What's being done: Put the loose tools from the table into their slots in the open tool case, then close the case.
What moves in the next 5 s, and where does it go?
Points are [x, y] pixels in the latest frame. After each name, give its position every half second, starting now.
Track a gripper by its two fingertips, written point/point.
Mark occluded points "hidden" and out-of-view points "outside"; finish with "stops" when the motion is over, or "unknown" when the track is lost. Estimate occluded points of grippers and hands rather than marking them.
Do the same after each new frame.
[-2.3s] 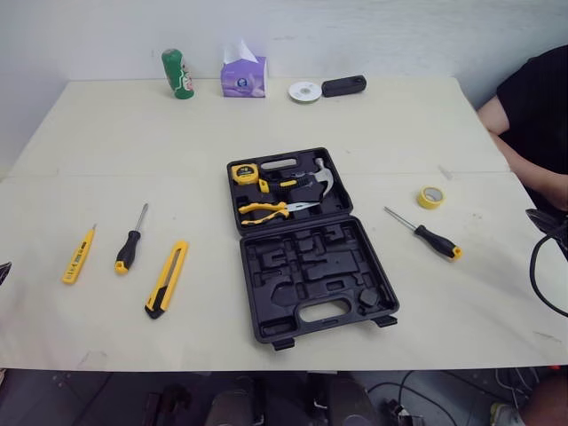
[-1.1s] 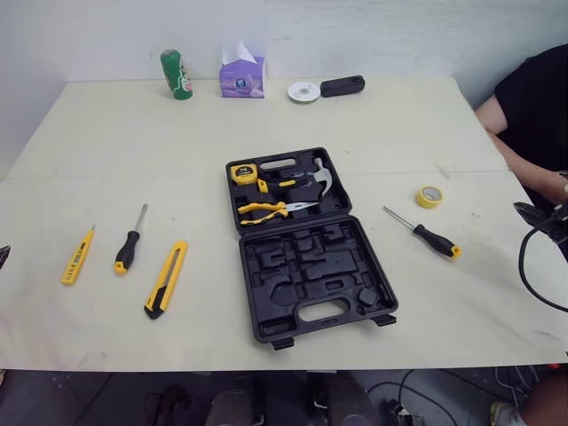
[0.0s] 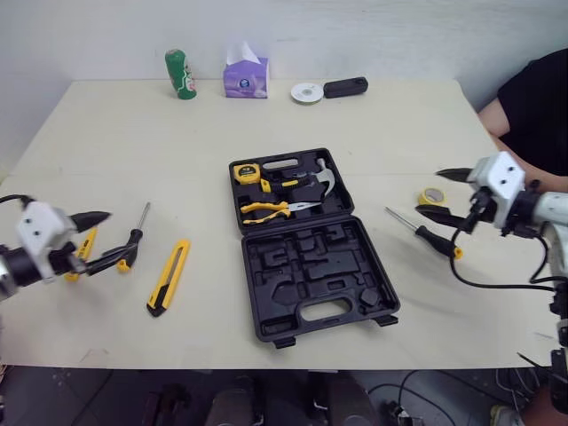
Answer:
black plastic tool case: [306, 249] [308, 249] [309, 249] [308, 250] [307, 257] [304, 277] [298, 277] stops
left gripper: [112, 214]/[138, 246] [183, 225]/[194, 241] [241, 234]/[241, 238] [245, 233]/[244, 238] [244, 237]/[243, 244] [238, 257]/[236, 263] [230, 257]/[229, 261] [144, 233]/[153, 242] outside outside outside
right gripper: [435, 173]/[414, 209] [397, 196]/[387, 214] [364, 213]/[363, 218] [355, 214]/[355, 219] [359, 231]/[359, 236] [358, 252]/[359, 257] [356, 253]/[357, 257] [425, 224]/[413, 244] [529, 225]/[512, 252] [566, 253]/[563, 276] [508, 226]/[485, 258]

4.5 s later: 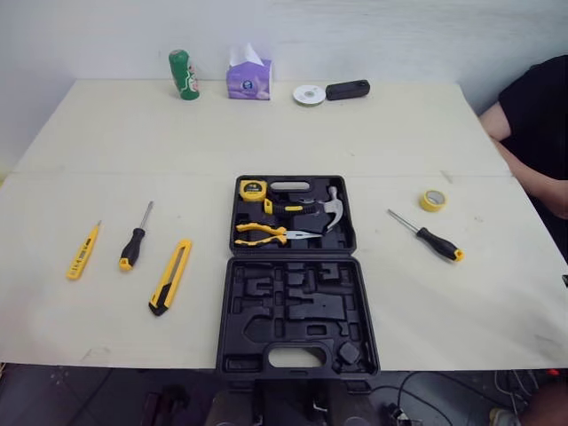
black and yellow screwdriver: [136, 238] [136, 238] [136, 238] [139, 236] [144, 233] [147, 232] [192, 228] [264, 233] [285, 256] [292, 264] [290, 264]
black and yellow screwdriver: [428, 236] [428, 236] [428, 236] [431, 238] [436, 240] [438, 241] stops
yellow voltage tester pen: [83, 252] [83, 252] [83, 252] [83, 252] hidden hidden hidden [97, 242] stops
left gripper: outside outside [43, 247]/[80, 256] [103, 246]/[138, 253] [127, 244]/[154, 250] [138, 240]/[153, 245] [182, 233]/[188, 243] [248, 234]/[245, 249] [264, 253]/[264, 264] [270, 261]/[270, 270] [269, 261]/[268, 270]
right gripper: [566, 253]/[563, 276] [508, 226]/[485, 258] [437, 196]/[411, 241] [374, 176]/[360, 237] [354, 180]/[344, 245] [352, 188]/[344, 253] [368, 199]/[359, 258] [389, 213]/[378, 267] [388, 230]/[377, 283] [388, 236]/[376, 288] [388, 236]/[376, 287]

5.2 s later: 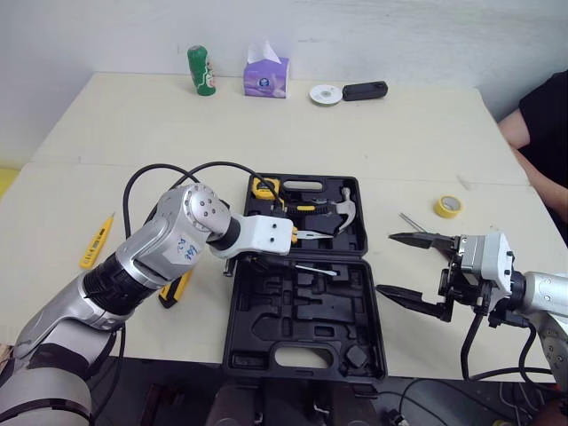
black and yellow screwdriver: [289, 264] [289, 268] [289, 269] [289, 269] [291, 270] [293, 272] [291, 273] [289, 273] [287, 273] [283, 273] [280, 272]
left gripper: [269, 261]/[268, 271] [281, 264]/[278, 280] [289, 238]/[289, 251] [295, 253]/[295, 260] [298, 263]/[296, 269] [300, 267]/[298, 273] [292, 249]/[288, 258] [222, 241]/[218, 253] [64, 254]/[64, 270] outside outside
right gripper: [388, 236]/[375, 287] [386, 238]/[374, 288] [387, 240]/[375, 290] [398, 248]/[383, 294] [402, 249]/[386, 295] [403, 247]/[385, 293] [418, 240]/[400, 286] [430, 235]/[411, 281] outside outside outside

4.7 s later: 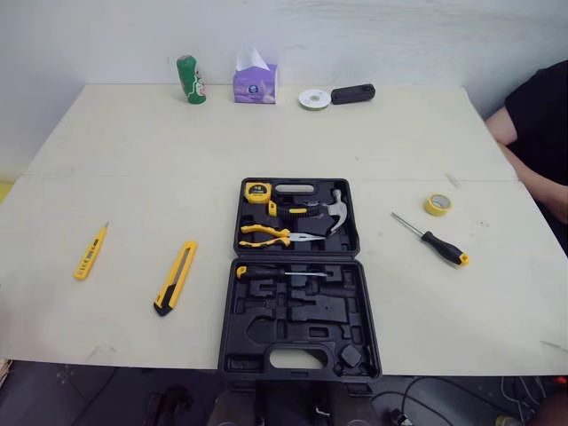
black and yellow screwdriver: [432, 241] [431, 239] [431, 238] [429, 238] [426, 238] [415, 236] [374, 248] [336, 271] [313, 286] stops
left gripper: outside outside [253, 224]/[251, 276] [256, 229]/[254, 283] [261, 239]/[258, 294] [262, 247]/[258, 304] [246, 254]/[242, 311] [230, 265]/[227, 320] [220, 273]/[217, 326] stops
right gripper: outside outside [470, 231]/[445, 254] [462, 233]/[441, 254] [449, 237]/[435, 254] [428, 237]/[421, 252] [387, 243]/[383, 261] [353, 264]/[349, 281] [331, 277]/[327, 294] [330, 278]/[325, 295] [332, 264]/[329, 278]

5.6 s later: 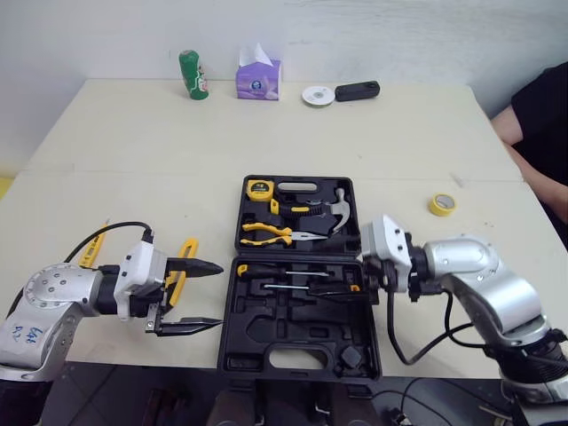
yellow voltage tester pen: [92, 248] [92, 248] [91, 249] [89, 251] [90, 250] [92, 248] [88, 252] [82, 256] [85, 254] [90, 251] [91, 249]
left gripper: [225, 270]/[223, 322] [228, 272]/[227, 323] [228, 276]/[227, 327] [225, 272]/[227, 322] [184, 250]/[197, 294] [63, 257]/[92, 277] outside outside [9, 252]/[53, 264] [28, 261]/[71, 267] [44, 257]/[87, 255]
right gripper: [337, 244]/[335, 251] [315, 271]/[315, 277] [304, 283]/[304, 288] [302, 283]/[302, 289] [359, 249]/[350, 277] [498, 236]/[461, 266] [566, 254]/[535, 277] [566, 266]/[561, 289] [521, 228]/[493, 255] [428, 195]/[403, 239] [349, 184]/[337, 247]

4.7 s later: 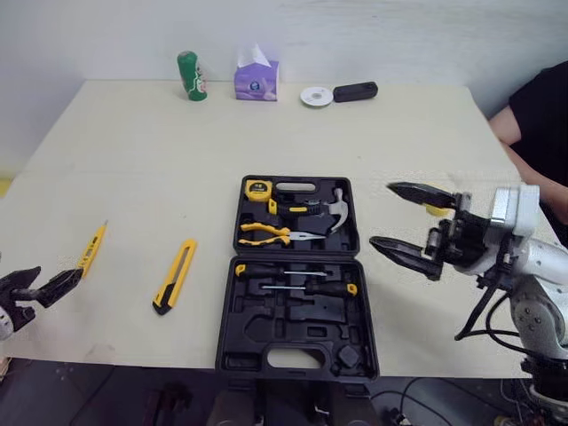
yellow voltage tester pen: [91, 249] [91, 249] [91, 249] [98, 249] [104, 241] [143, 216] [237, 239] [260, 269] [279, 294] stops
left gripper: [41, 267]/[83, 269] [52, 255]/[94, 254] [74, 250]/[113, 253] [91, 249]/[108, 253] [100, 242]/[111, 246] [138, 216]/[149, 225] [229, 236]/[232, 252] [251, 263]/[251, 279] [270, 285]/[267, 300] stops
right gripper: [387, 185]/[369, 240] [346, 188]/[335, 251] [338, 200]/[329, 261] [337, 197]/[328, 257] [339, 196]/[329, 254] [353, 208]/[341, 263] [370, 229]/[358, 284] [372, 253]/[362, 309] [374, 271]/[365, 328] stops

